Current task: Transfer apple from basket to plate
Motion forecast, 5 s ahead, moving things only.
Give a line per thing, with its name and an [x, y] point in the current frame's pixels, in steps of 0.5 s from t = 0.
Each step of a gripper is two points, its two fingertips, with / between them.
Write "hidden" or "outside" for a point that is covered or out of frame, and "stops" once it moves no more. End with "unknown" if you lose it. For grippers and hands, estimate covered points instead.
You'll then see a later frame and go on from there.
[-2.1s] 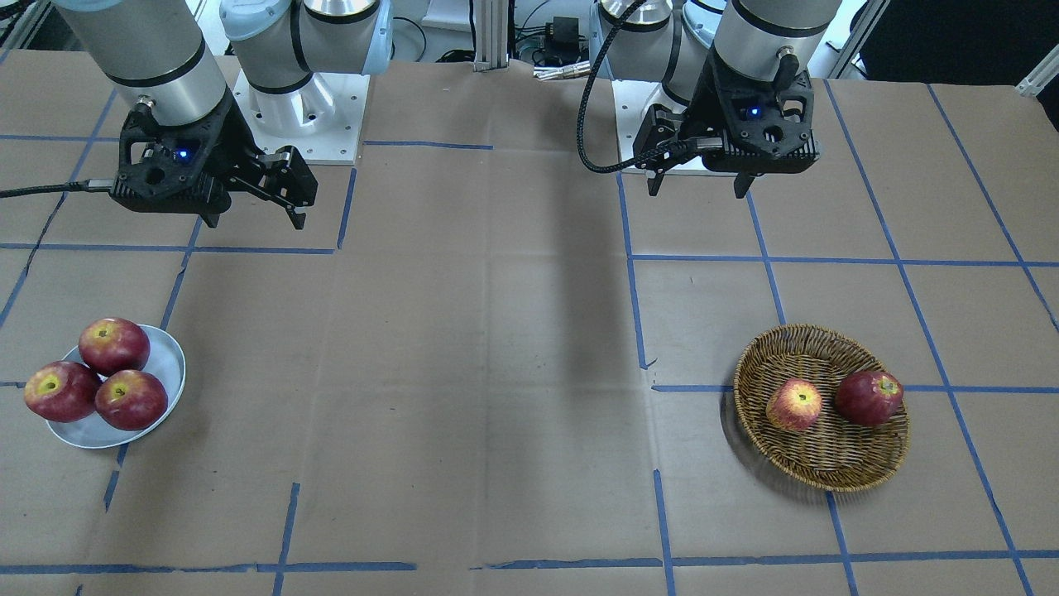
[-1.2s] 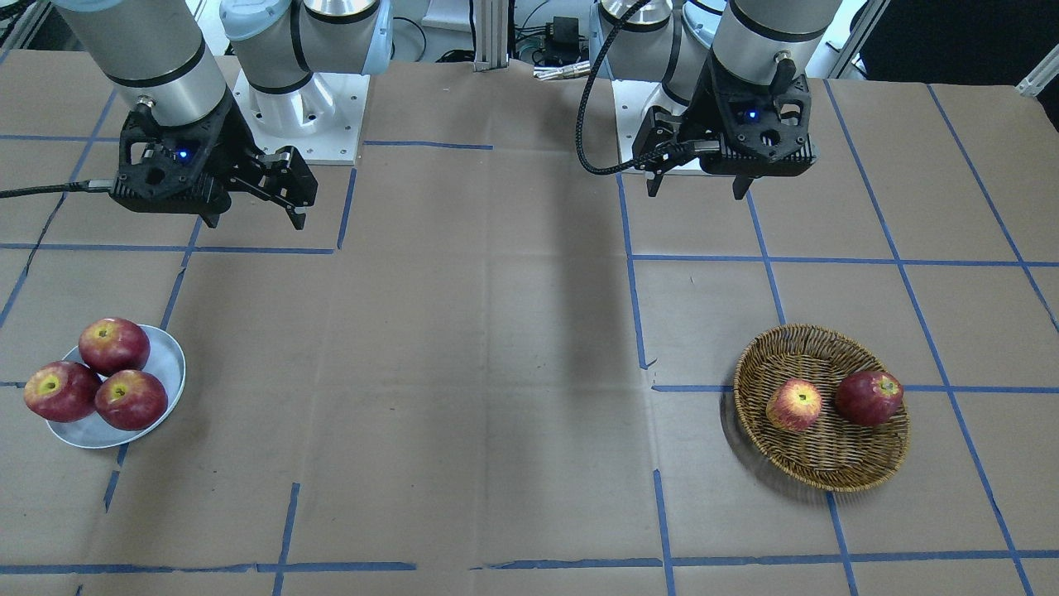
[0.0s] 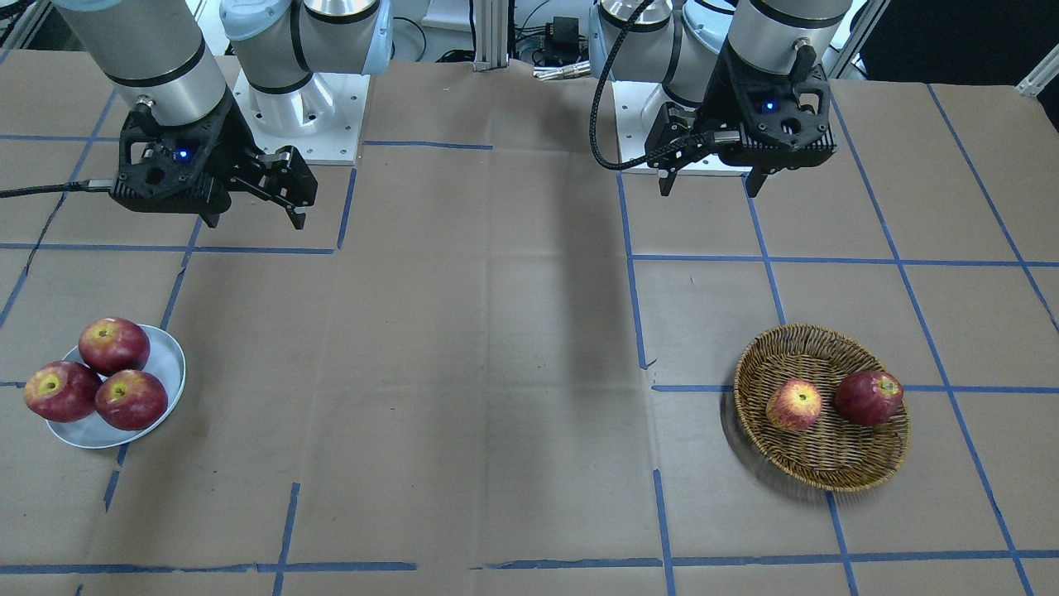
red-yellow apple: [794, 404] [794, 404] [794, 404] [794, 404] [794, 404] [793, 406] [791, 410] [765, 408] [704, 397] [620, 394] [535, 390]
robot's left gripper: [744, 193]/[666, 192] [759, 261]/[686, 249] [790, 335]/[723, 314] [829, 387]/[765, 374] [838, 398]/[776, 395] [821, 404]/[764, 404] [810, 411]/[765, 410] [800, 414]/[761, 414] [713, 393]/[671, 395] [592, 371]/[549, 371] [545, 381]/[501, 379]

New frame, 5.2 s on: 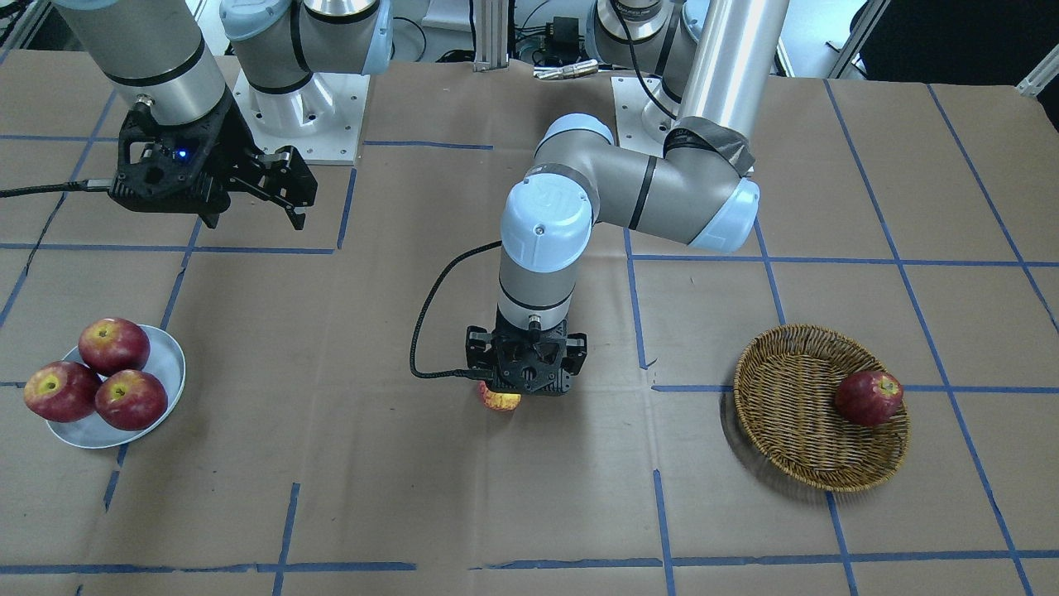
red-yellow apple: [500, 389] [500, 387] [501, 385] [501, 384] [501, 384] [501, 384] hidden hidden hidden hidden [241, 335]
robot's left gripper: [545, 382]/[496, 378] [550, 380]/[491, 376] [560, 376]/[496, 372] [660, 343]/[588, 337] [738, 300]/[663, 293] [764, 266]/[686, 259] [776, 254]/[695, 247] [774, 250]/[694, 244] [771, 256]/[693, 251] [765, 253]/[689, 249] [762, 250]/[685, 246]
robot's right gripper: [299, 224]/[220, 222] [298, 224]/[219, 222] [300, 225]/[220, 223] [330, 253]/[252, 250] [428, 301]/[354, 297] [522, 367]/[455, 360] [533, 390]/[472, 383] [527, 390]/[469, 384] [512, 391]/[475, 387] [467, 378]/[425, 374] [268, 337]/[219, 336]

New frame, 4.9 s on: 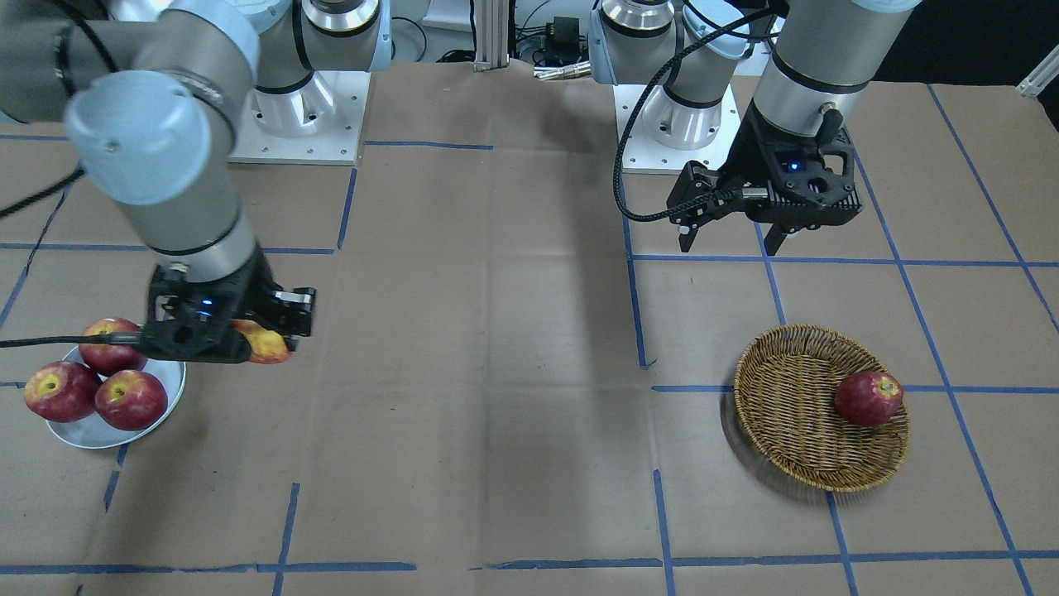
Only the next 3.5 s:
red-yellow apple: [260, 339] [110, 308] [75, 326] [60, 346] [70, 350] [79, 355] stops
robot's right gripper: [296, 343]/[247, 340] [149, 311]/[99, 312] [86, 323]/[38, 326] [95, 350]/[50, 354] [105, 360]/[61, 364] [110, 362]/[42, 368] [96, 365]/[16, 374] [152, 299]/[67, 307]

